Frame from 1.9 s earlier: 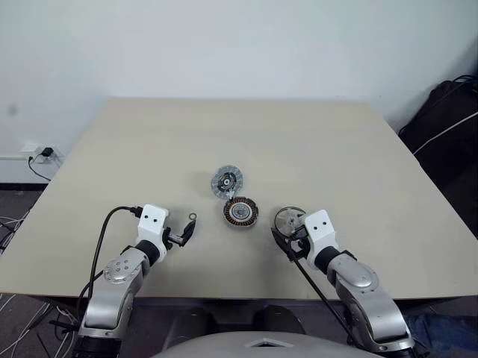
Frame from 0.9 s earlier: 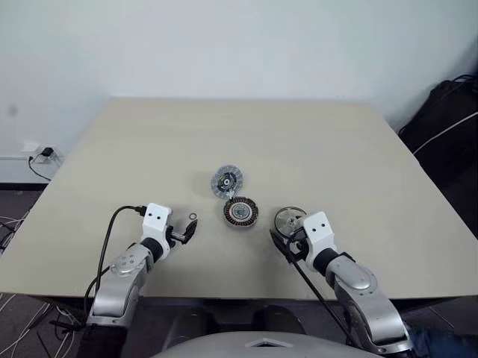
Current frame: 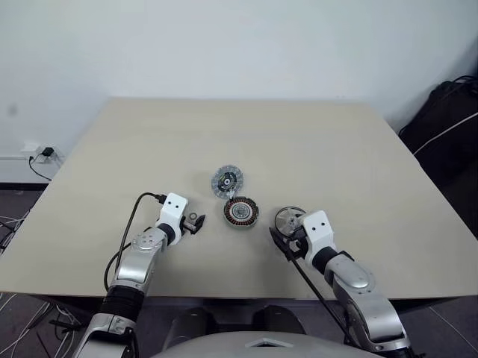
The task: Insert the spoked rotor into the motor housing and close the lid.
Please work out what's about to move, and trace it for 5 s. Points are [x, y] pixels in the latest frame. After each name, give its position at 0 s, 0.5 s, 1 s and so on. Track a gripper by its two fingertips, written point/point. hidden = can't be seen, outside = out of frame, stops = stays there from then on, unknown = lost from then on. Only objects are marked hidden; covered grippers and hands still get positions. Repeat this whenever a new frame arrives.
small metal ring: [193, 216] hidden hidden hidden hidden hidden [240, 211] hidden hidden hidden hidden
left gripper: [205, 215]/[178, 207] [192, 218]/[188, 216] [226, 205]/[221, 201] [244, 203]/[240, 200] [247, 208]/[243, 205] [249, 213]/[241, 207] [245, 198]/[240, 195] [215, 213]/[211, 212] [202, 219]/[199, 219] stops
right gripper: [269, 227]/[272, 227] [270, 228]/[273, 227] [268, 227]/[271, 226] [268, 226]/[271, 225] [269, 227]/[272, 226] [270, 227]/[273, 227] [265, 221]/[268, 220] [247, 213]/[251, 212] [237, 212]/[240, 209] [235, 213]/[238, 210] [231, 210]/[235, 207]

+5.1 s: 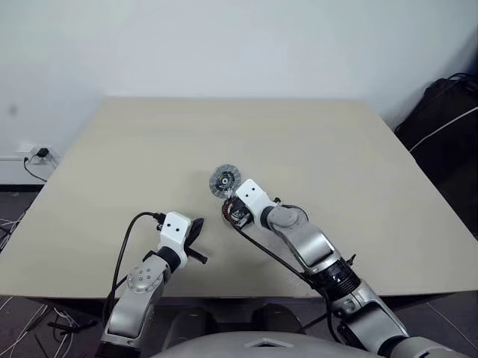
round motor lid with circuit board: [225, 181] [223, 181] [223, 181] [219, 183] [218, 185] [218, 185] [218, 185] [218, 187] stops

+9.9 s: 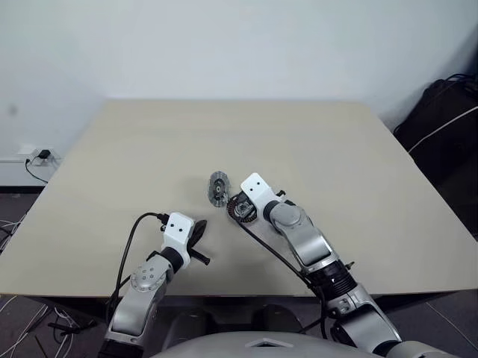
right gripper: [235, 205]/[238, 201] [235, 209]/[239, 205] [235, 212]/[239, 208] [239, 215]/[243, 211] [233, 210]/[237, 207] stops

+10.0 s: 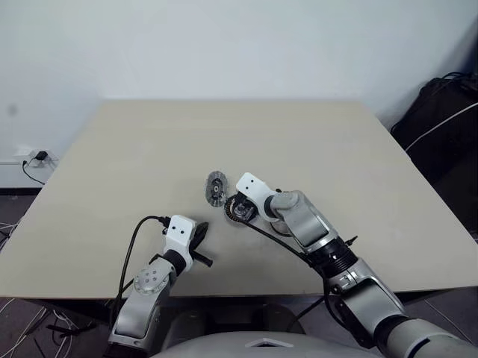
right gripper: [235, 206]/[239, 202] [235, 207]/[239, 203] [235, 207]/[239, 204] [233, 204]/[237, 200] [231, 207]/[235, 203] [233, 207]/[237, 203] [234, 205]/[238, 201] [243, 213]/[247, 210] [237, 209]/[241, 205] [245, 207]/[248, 204] [244, 209]/[248, 206]

